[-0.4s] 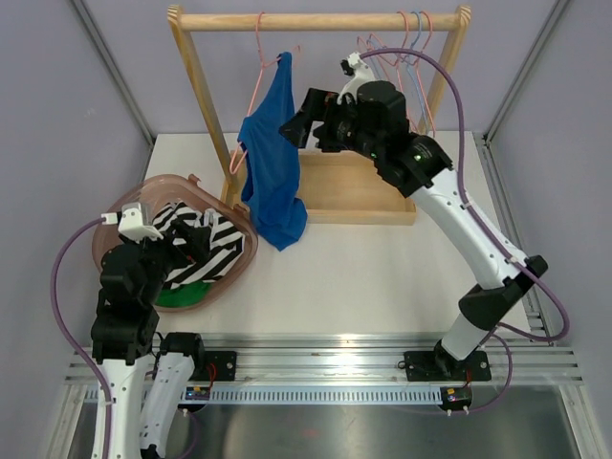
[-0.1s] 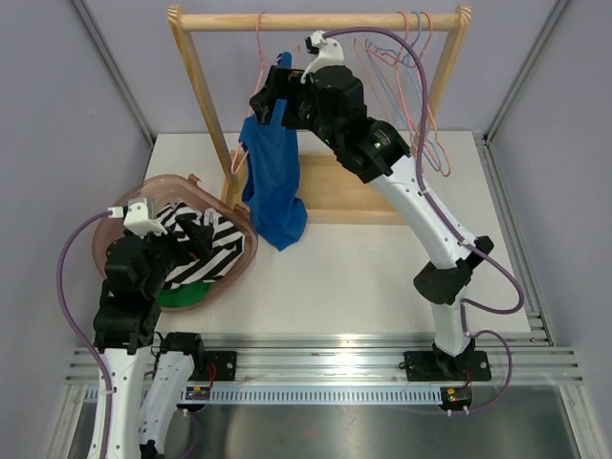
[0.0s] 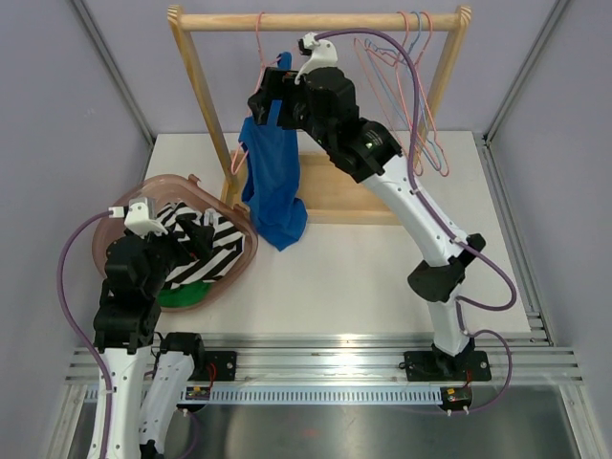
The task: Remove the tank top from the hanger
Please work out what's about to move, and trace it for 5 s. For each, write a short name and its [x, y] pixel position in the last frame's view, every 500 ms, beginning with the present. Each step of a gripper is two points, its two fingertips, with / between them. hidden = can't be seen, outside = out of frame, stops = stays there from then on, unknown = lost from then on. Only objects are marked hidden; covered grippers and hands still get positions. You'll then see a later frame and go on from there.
blue tank top: [273, 164] [277, 163] [282, 162] [291, 160] [315, 177] [349, 230] [373, 261] [368, 265] [365, 273] [370, 301] [355, 307]
pink wire hanger: [264, 94] [273, 91] [282, 88] [297, 90] [327, 124] [366, 197] [393, 231] [397, 240] [394, 234] [388, 193] [398, 162]
robot's left gripper: [179, 233]/[212, 227] [184, 233]/[217, 228] [185, 233]/[218, 229] [185, 233]/[218, 229] [196, 222]/[227, 220] [264, 183]/[294, 196] [320, 186]/[329, 191] [300, 179]/[300, 179] [289, 196]/[289, 196] [354, 288]/[354, 288] [314, 262]/[331, 274]
robot's right gripper: [251, 102]/[288, 101] [259, 93]/[288, 89] [283, 93]/[283, 93] [294, 80]/[294, 80] [327, 124]/[327, 124] [374, 205]/[374, 205] [386, 232]/[386, 232] [395, 240]/[395, 240] [405, 257]/[405, 257] [396, 224]/[396, 224] [417, 173]/[417, 173]

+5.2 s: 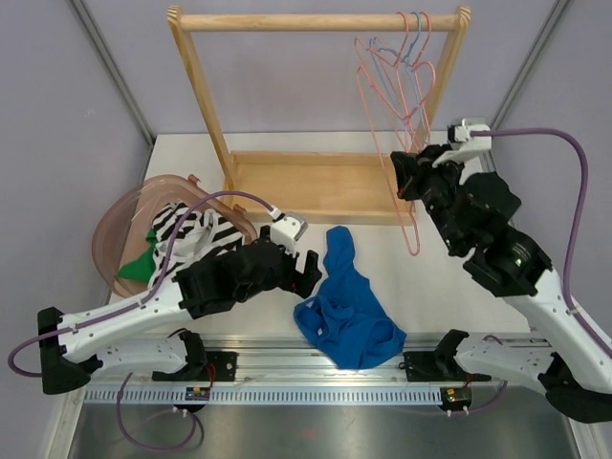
blue tank top: [348, 312] [348, 312] [348, 312] [348, 312] [350, 312] [335, 298] [313, 279] [219, 228] [179, 228] stops
pink wire hanger: [396, 148] [387, 112] [381, 91] stops
robot's left gripper: [291, 256]/[321, 273] [242, 248]/[278, 263] [245, 250]/[280, 266] [291, 261]/[322, 279] [325, 294]/[351, 316] [350, 315]/[351, 316] [312, 263]/[313, 264] [194, 188]/[196, 188] [167, 220]/[176, 215] [137, 219]/[168, 196] [132, 223]/[173, 208]
robot's right gripper: [397, 153]/[397, 153] [383, 100]/[383, 100] [376, 92]/[377, 92] [377, 108]/[417, 107] [408, 200]/[444, 190] [397, 223]/[428, 208] [396, 225]/[426, 210] [394, 221]/[425, 205] [380, 224]/[407, 208] [384, 225]/[413, 212] [426, 212]/[466, 213]

